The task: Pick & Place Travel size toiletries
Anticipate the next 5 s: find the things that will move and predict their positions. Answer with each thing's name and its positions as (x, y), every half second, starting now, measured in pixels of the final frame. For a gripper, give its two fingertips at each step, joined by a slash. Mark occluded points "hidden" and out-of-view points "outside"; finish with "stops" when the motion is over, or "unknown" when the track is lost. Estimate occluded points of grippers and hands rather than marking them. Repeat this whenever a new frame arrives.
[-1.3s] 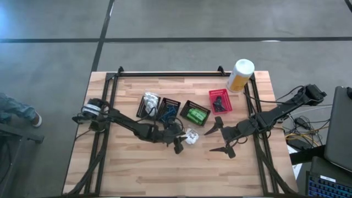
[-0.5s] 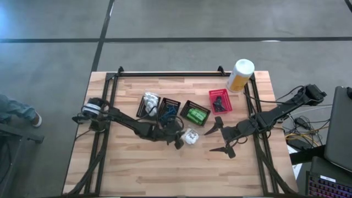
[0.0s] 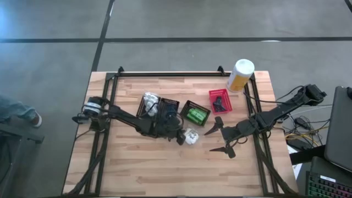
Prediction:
white toiletry packet in clear wrap: (191, 136) hidden hidden hidden (189, 138) (187, 145) (185, 151) (184, 152) stops
robot's left gripper: (183, 128)/(185, 130) (180, 128)/(183, 130) (182, 125)/(185, 128) (183, 125)/(187, 128) (185, 127)/(189, 130) (184, 134)/(187, 136) (178, 148)/(181, 150) (174, 149)/(178, 151) (174, 140)/(178, 142) (177, 135)/(181, 138) (176, 136)/(180, 138)

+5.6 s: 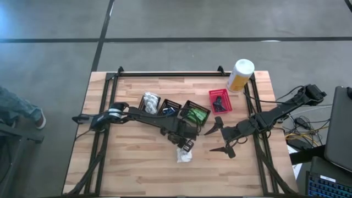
robot's left gripper: (177, 141)/(181, 144) (176, 142)/(180, 144) (176, 141)/(180, 143) (172, 143)/(176, 144) (171, 148)/(174, 148) (167, 149)/(173, 148) (169, 149)/(176, 148) (175, 152)/(182, 151) (178, 151)/(186, 150) (177, 148)/(185, 148) (178, 147)/(184, 148)

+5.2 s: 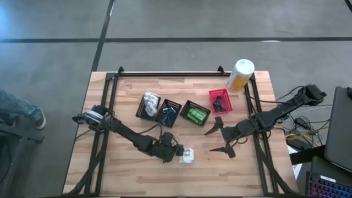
white toiletry packet in clear wrap: (186, 156) (186, 156) (186, 156) (186, 156) (186, 156) (185, 157) (183, 154) (179, 148) (174, 143) (169, 142) (167, 143)
robot's left gripper: (178, 147)/(184, 148) (179, 147)/(184, 147) (179, 147)/(183, 148) (180, 148)/(183, 149) (180, 148)/(181, 149) (180, 149)/(181, 149) (181, 145)/(181, 145) (179, 140)/(179, 140) (168, 136)/(168, 136) (166, 139)/(166, 140) (166, 138)/(166, 139)

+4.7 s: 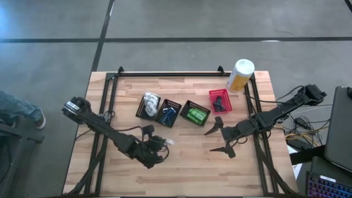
white toiletry packet in clear wrap: (167, 142) (166, 144) (157, 131) (150, 117) (148, 111) stops
robot's left gripper: (166, 139)/(166, 139) (166, 141)/(166, 141) (154, 129)/(154, 130) (144, 109)/(144, 109) (144, 103)/(144, 103) (145, 106)/(145, 106) stops

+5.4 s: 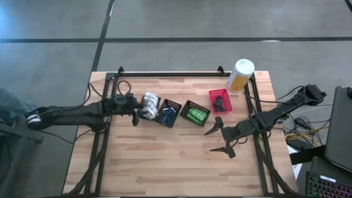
robot's left gripper: (146, 106)/(148, 111) (145, 103)/(147, 110) (139, 103)/(140, 110) (135, 108)/(136, 115) (137, 110)/(138, 118) stops
robot's right gripper: (209, 151)/(204, 136) (209, 151)/(204, 136) (209, 151)/(204, 136) (209, 151)/(204, 136) (209, 151)/(204, 136) (209, 151)/(204, 136) (209, 151)/(204, 136) (209, 148)/(205, 133) (218, 137)/(214, 122) (225, 131)/(221, 116) (231, 128)/(228, 113)

